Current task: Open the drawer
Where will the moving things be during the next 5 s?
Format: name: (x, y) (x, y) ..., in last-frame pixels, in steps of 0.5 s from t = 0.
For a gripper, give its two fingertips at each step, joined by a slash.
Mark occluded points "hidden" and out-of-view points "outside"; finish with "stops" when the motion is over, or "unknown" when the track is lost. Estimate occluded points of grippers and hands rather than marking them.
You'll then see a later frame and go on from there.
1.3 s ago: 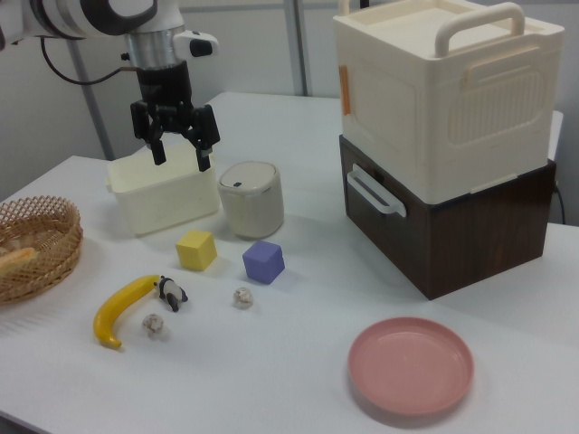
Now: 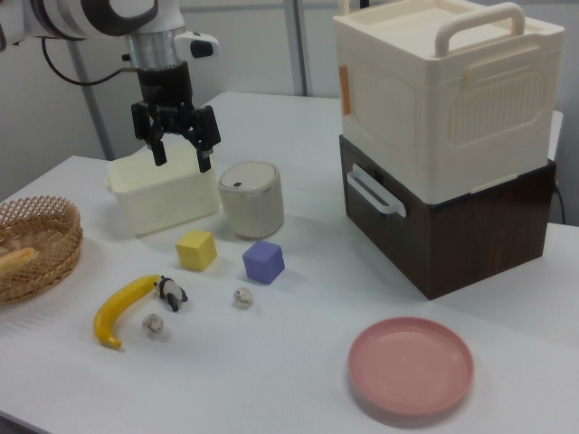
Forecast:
dark wooden drawer with white handle: (407, 190) (407, 190) (407, 190) (407, 190) (407, 190) (407, 190) (407, 190) (407, 190) (406, 190) (405, 191) (394, 195)
gripper: (205, 171)/(164, 166) (205, 172)/(165, 167) (210, 171)/(166, 168) (237, 160)/(189, 166) (285, 163)/(242, 179) (331, 176)/(292, 198) (362, 180)/(328, 209) (375, 188)/(349, 215) (374, 198)/(363, 210) (375, 199)/(370, 205) (373, 200)/(368, 206)

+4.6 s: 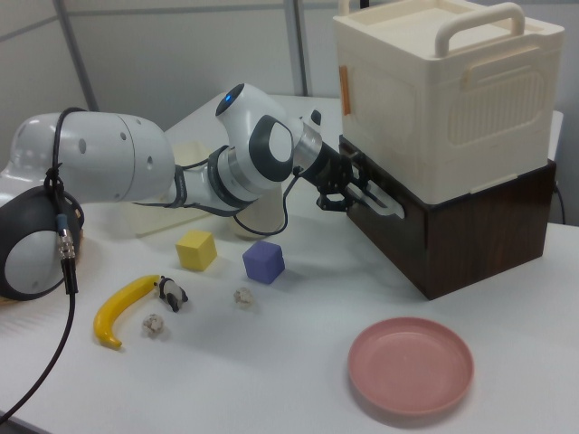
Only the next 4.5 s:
dark wooden drawer with white handle: (405, 191) (390, 197) (375, 202) (361, 208) stops
gripper: (375, 199)/(370, 205) (368, 202)/(364, 208) (342, 213)/(337, 219) (330, 218)/(325, 224) (332, 202)/(304, 233) (307, 186)/(272, 214) (256, 173)/(213, 187) (219, 175)/(178, 174) (207, 173)/(168, 168) (209, 173)/(170, 168)

